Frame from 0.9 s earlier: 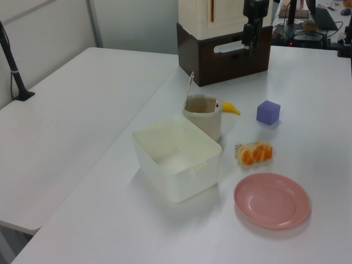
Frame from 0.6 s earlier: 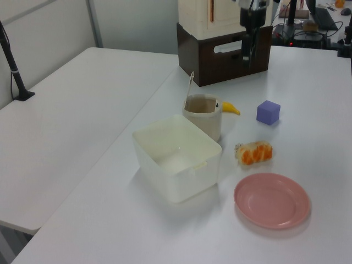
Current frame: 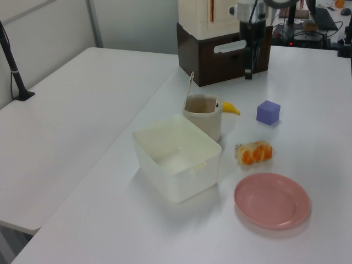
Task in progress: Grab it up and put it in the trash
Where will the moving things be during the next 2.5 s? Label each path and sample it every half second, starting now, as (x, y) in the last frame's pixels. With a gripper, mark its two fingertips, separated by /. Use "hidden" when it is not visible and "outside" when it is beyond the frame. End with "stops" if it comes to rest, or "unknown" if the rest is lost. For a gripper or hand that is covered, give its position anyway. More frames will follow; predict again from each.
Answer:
small crumpled paper scrap: (239, 150) (239, 150) (239, 150) (238, 151) (236, 137) (226, 91)
gripper: (253, 68)/(248, 79) (250, 108)/(240, 121) (248, 132)/(235, 145) (246, 147)/(235, 159) (238, 145)/(234, 150) (226, 94)/(222, 97)

